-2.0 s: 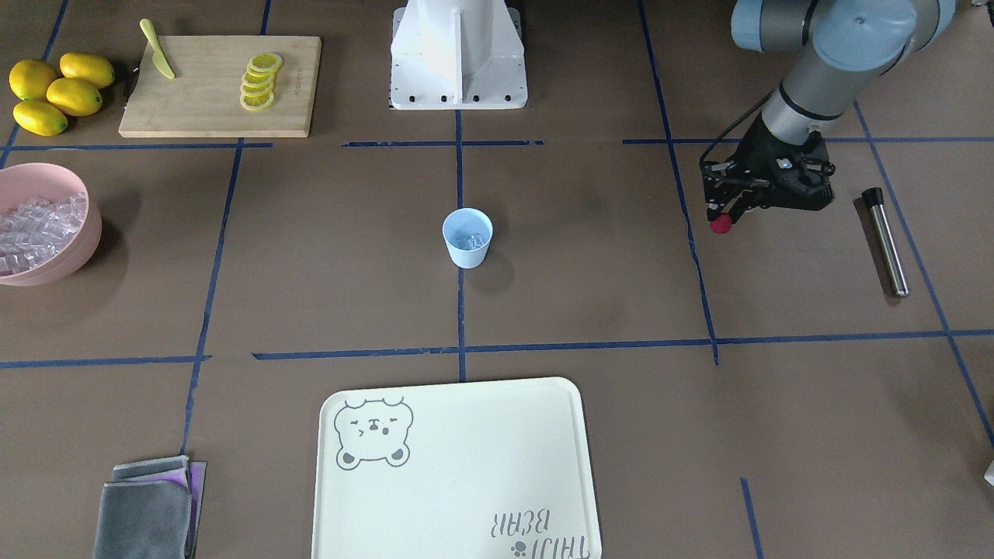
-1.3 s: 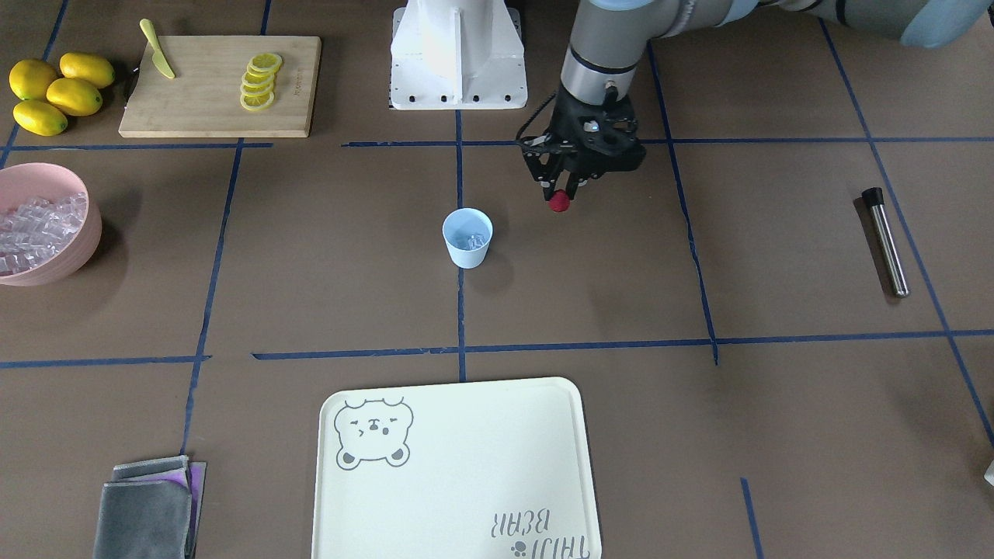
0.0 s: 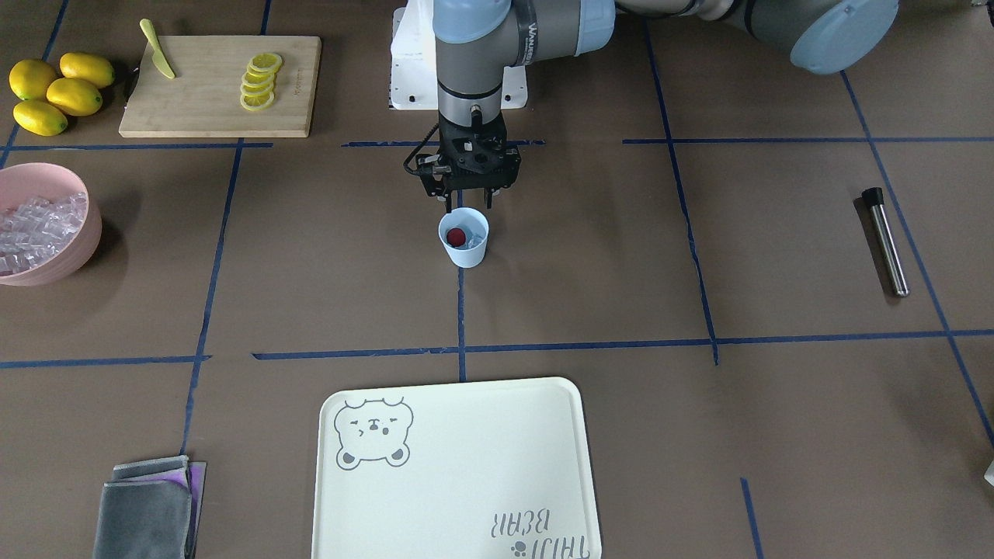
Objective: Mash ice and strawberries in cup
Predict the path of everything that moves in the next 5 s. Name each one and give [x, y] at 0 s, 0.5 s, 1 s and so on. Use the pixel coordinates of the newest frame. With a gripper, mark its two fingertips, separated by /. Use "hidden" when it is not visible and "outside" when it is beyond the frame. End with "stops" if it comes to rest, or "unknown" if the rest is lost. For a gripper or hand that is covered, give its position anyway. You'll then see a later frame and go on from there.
steel muddler with black tip: [885, 242] [885, 242] [885, 242] [885, 242] [885, 242] [885, 242] [885, 242] [885, 242] [885, 242] [886, 242] [861, 247]
robot's left gripper: [484, 205]/[450, 208] [524, 206]/[467, 209] [683, 231]/[623, 226] [889, 232]/[826, 222] [948, 234]/[889, 225] [953, 258]/[899, 251] [954, 264]/[901, 259] [937, 270]/[886, 266] [923, 269]/[874, 264] [908, 270]/[879, 267] [891, 270]/[876, 268]

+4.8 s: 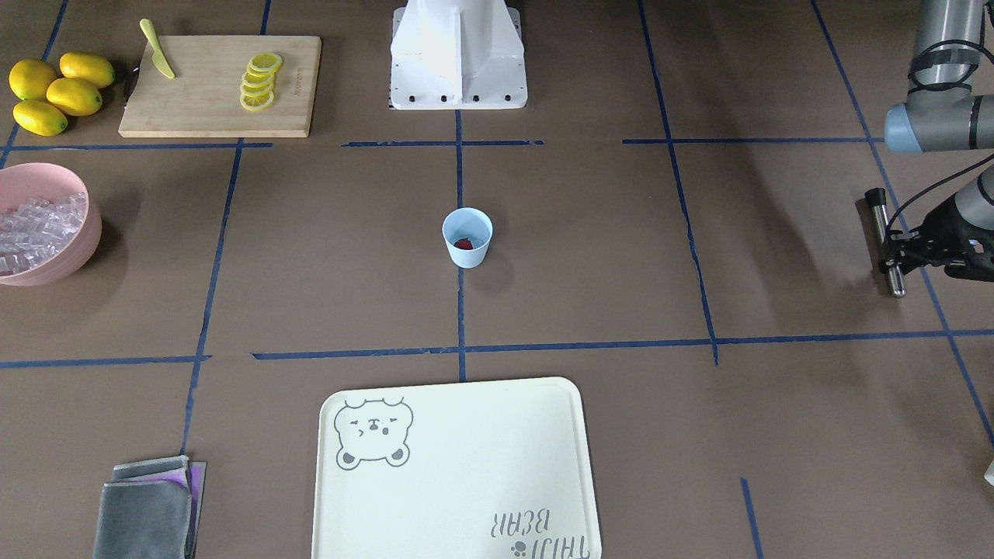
steel muddler with black tip: [887, 242] [832, 251] [778, 260] [703, 256] [545, 203] [486, 185] [456, 179] [461, 191] [454, 188] [460, 188] [495, 194]
robot's left gripper: [898, 271]/[883, 269] [876, 273]/[859, 267] [808, 287]/[790, 274] [681, 254]/[667, 235] [512, 190]/[503, 172] [440, 143]/[433, 128] [445, 163]/[439, 148] [451, 177]/[445, 163] [451, 179]/[444, 165] [444, 179]/[436, 164] [464, 181]/[452, 164]

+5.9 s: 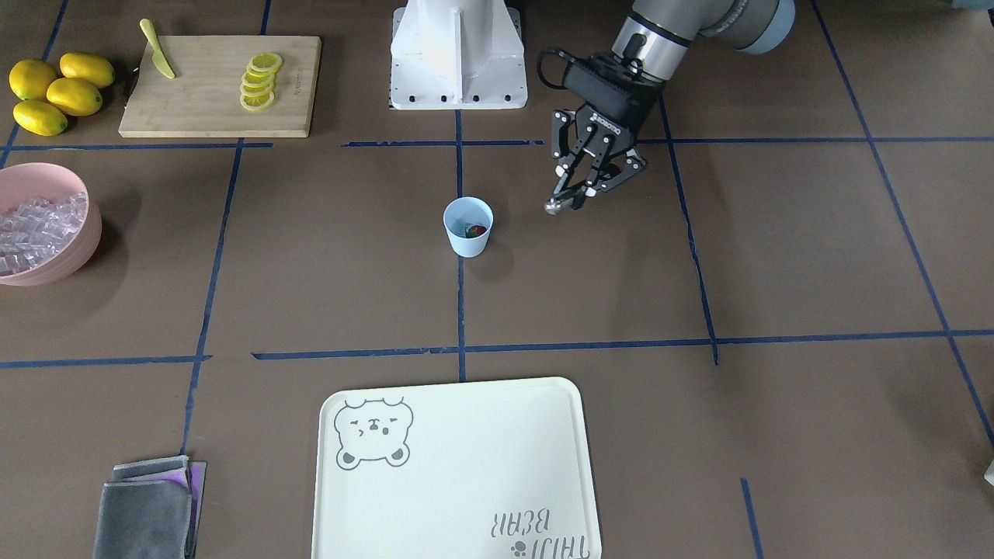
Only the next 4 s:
steel muddler with black tip: [556, 205] [697, 197] [839, 188] [883, 201] [890, 216] [886, 223] stops
robot's left gripper: [568, 206]/[553, 195] [734, 214]/[716, 209] [872, 206]/[853, 207] [906, 237]/[888, 238] [909, 245]/[892, 246] [912, 253]/[886, 254] [970, 234]/[913, 230] outside outside

